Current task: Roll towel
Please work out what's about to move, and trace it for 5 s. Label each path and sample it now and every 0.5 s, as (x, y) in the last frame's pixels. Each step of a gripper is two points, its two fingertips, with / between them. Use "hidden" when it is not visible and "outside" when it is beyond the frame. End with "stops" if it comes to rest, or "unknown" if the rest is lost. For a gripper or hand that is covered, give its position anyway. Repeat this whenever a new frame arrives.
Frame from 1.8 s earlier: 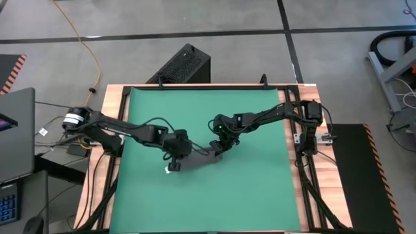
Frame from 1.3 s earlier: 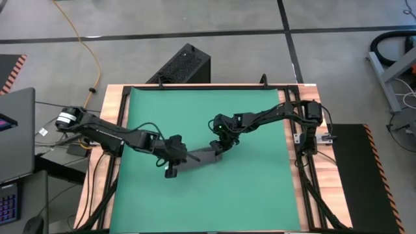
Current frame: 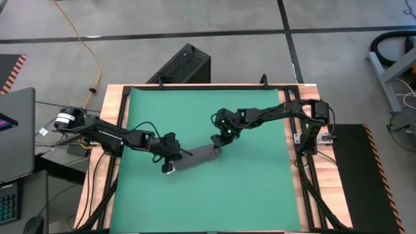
robot's left gripper: (178, 159)/(178, 159) (178, 158)/(178, 158) (177, 157)/(177, 157) (177, 156)/(177, 156) (178, 156)/(178, 156) (185, 145)/(185, 145) (189, 156)/(189, 156) (189, 163)/(189, 163) (182, 161)/(182, 161) (185, 153)/(185, 153) (186, 148)/(186, 148)
robot's right gripper: (216, 146)/(218, 145) (220, 144)/(223, 143) (219, 128)/(221, 127) (202, 141)/(202, 140) (205, 153)/(205, 152) (207, 153)/(208, 152) (206, 151)/(206, 151) (206, 151)/(206, 151) (208, 150)/(209, 149) stops

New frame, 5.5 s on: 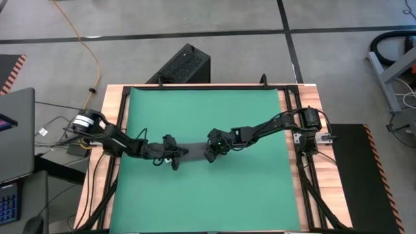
robot's left gripper: (188, 151)/(188, 151) (185, 152)/(185, 152) (185, 153)/(185, 153) (185, 153)/(185, 153) (185, 153)/(185, 153) (184, 152)/(184, 152) (186, 153)/(186, 153) (185, 150)/(185, 150) (166, 128)/(166, 128) (155, 128)/(155, 128) (157, 131)/(157, 131)
robot's right gripper: (209, 149)/(209, 148) (210, 149)/(211, 149) (213, 147)/(215, 146) (195, 147)/(195, 147) (203, 145)/(203, 144) (206, 148)/(206, 148) (204, 147)/(204, 146) (203, 142)/(203, 141) (226, 122)/(226, 121) (264, 128)/(264, 127) (263, 136)/(263, 135)

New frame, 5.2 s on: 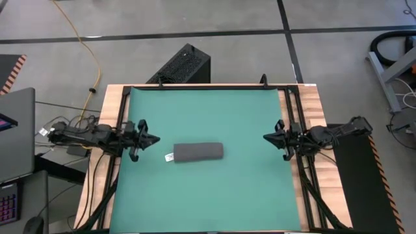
robot's left gripper: (159, 138)/(159, 138) (162, 145)/(162, 145) (163, 149)/(163, 149) stops

